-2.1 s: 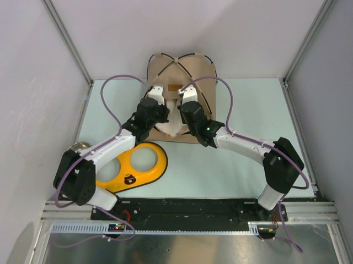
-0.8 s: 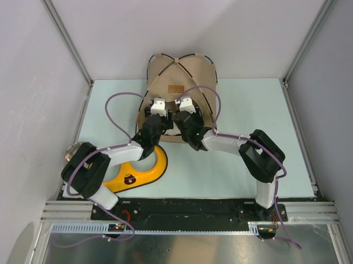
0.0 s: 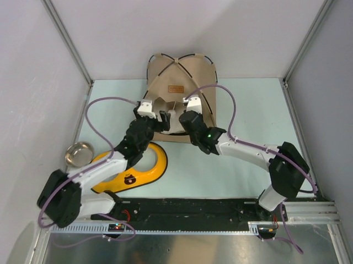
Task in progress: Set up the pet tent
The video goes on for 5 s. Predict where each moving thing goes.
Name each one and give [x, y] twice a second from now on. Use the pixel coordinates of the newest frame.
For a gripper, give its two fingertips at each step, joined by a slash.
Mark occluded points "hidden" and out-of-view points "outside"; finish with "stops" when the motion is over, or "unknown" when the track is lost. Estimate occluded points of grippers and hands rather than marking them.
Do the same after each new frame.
tan fabric pet tent: [179, 99] [179, 99] [179, 99] [179, 99] [179, 99] [180, 99] [187, 99] [200, 102] [215, 112] stops
white fluffy cushion: [175, 117] [175, 116] [175, 116] [175, 116] [175, 116] [176, 116] [186, 117] [202, 120] [217, 130] stops
robot's left gripper: [154, 112]/[169, 113] [134, 119]/[151, 120] [131, 124]/[149, 125] [127, 124]/[145, 124] [125, 123]/[143, 123] [125, 125]/[144, 125] [126, 124]/[145, 125] [133, 123]/[151, 124] [142, 121]/[160, 123] [125, 135]/[143, 131] [114, 163]/[132, 156]
robot's right gripper: [191, 120]/[193, 120] [194, 126]/[196, 125] [189, 124]/[195, 121] [181, 116]/[198, 110] [209, 101]/[227, 97] [208, 115]/[217, 111] [215, 115]/[215, 115] [244, 116]/[244, 116] [257, 129]/[269, 128] [258, 116]/[281, 119] [248, 106]/[269, 107]

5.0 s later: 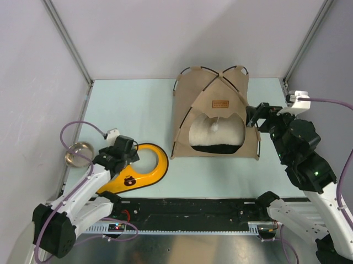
yellow double bowl holder: [129, 169] [129, 169] [132, 159] [132, 158] [132, 158] [133, 151] [133, 139] [132, 138] stops
robot's left gripper: [114, 163]/[132, 155] [120, 161]/[135, 155] [127, 134]/[139, 131] [119, 138]/[137, 133] [124, 157]/[137, 152] [127, 147]/[135, 145] [128, 135]/[136, 134] [122, 130]/[137, 125] [90, 138]/[102, 129] [78, 155]/[89, 144] [79, 151]/[86, 144]
robot's right gripper: [248, 106]/[269, 107] [248, 102]/[270, 103] [253, 101]/[275, 103] [250, 98]/[272, 99] [243, 95]/[264, 96] [245, 94]/[266, 95] [247, 93]/[268, 95] [247, 94]/[268, 94] [235, 98]/[244, 97] [218, 102]/[231, 98] [220, 102]/[233, 98]

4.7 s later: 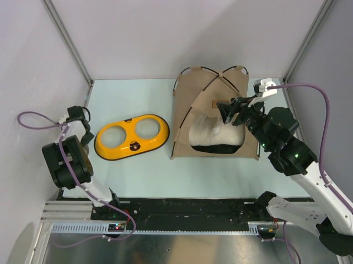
stainless steel bowl: [78, 155] [78, 155] [84, 155] [106, 155] [132, 155] [140, 154] [141, 154] [140, 155] [140, 159] [139, 160] [138, 161]
stainless steel bowl: [78, 156] [78, 156] [84, 155] [106, 155] [132, 155] [140, 154] [141, 154] [140, 156] [140, 159] [139, 161] [138, 162]
robot's left gripper: [78, 152]/[85, 144] [84, 149]/[86, 147] [87, 142]/[87, 142] [114, 142]/[114, 142] [137, 144]/[137, 144] [142, 139]/[142, 139] [144, 139]/[144, 139] [143, 142]/[143, 142] [144, 148]/[144, 148] [143, 146]/[143, 146] [142, 149]/[143, 147]
robot's right gripper: [218, 102]/[231, 98] [220, 101]/[233, 98] [212, 105]/[225, 100] [187, 122]/[199, 115] [164, 152]/[174, 143] [149, 164]/[156, 157] [146, 161]/[154, 154] [151, 157]/[157, 153] [153, 158]/[156, 156] stops

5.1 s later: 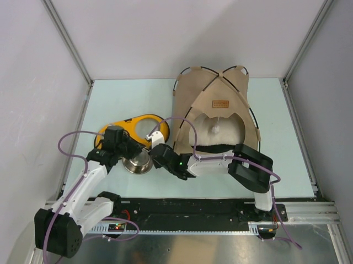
stainless steel bowl: [138, 161] [143, 156] [144, 138] [137, 133] [135, 133] [135, 131] [141, 121] [148, 124] [147, 126] stops
stainless steel bowl: [138, 162] [140, 175] [140, 178] stops
robot's left gripper: [141, 150]/[144, 146] [136, 155]/[146, 144] [131, 154]/[144, 144] [117, 144]/[133, 136] [122, 136]/[124, 135] [123, 137]/[123, 137] [130, 128]/[130, 128] [137, 130]/[137, 130] [135, 131]/[142, 129] [127, 129]/[140, 125] [133, 154]/[150, 151]
robot's right gripper: [153, 155]/[153, 155] [156, 154]/[156, 154] [159, 139]/[159, 139] [150, 134]/[150, 134] [151, 135]/[151, 135] [148, 136]/[161, 128] [155, 122]/[170, 112] [159, 122]/[175, 112] stops

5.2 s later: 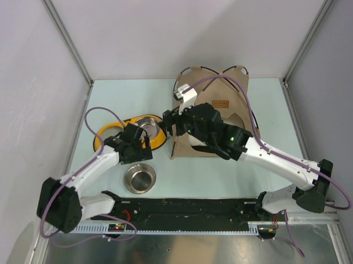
stainless steel bowl: [140, 178] [140, 178] [140, 178] [144, 168] [148, 160] [138, 145] [116, 134] [115, 134] [113, 135] stops
robot's left gripper: [132, 161]/[150, 158] [124, 171]/[138, 166] [122, 175]/[131, 171] [130, 173]/[131, 172] [134, 162]/[134, 162] [126, 146]/[126, 146] [104, 138]/[104, 138] [101, 133]/[101, 133] [100, 137]/[102, 136] [96, 145]/[110, 135] [99, 141]/[113, 129]
robot's right gripper: [159, 123]/[174, 113] [158, 127]/[172, 117] [159, 129]/[173, 119] [159, 129]/[173, 119] [160, 127]/[175, 118] [161, 126]/[176, 117] [161, 124]/[176, 116] [162, 123]/[177, 115] [162, 122]/[177, 114] [162, 121]/[176, 113] [172, 123]/[190, 116]

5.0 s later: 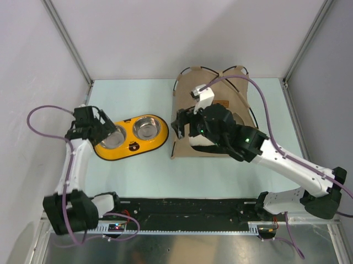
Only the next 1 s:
robot's left gripper: [99, 141]/[114, 129] [125, 142]/[139, 135] [93, 160]/[109, 154]
robot's right gripper: [172, 123]/[190, 116] [224, 128]/[246, 129] [285, 140]/[304, 145]

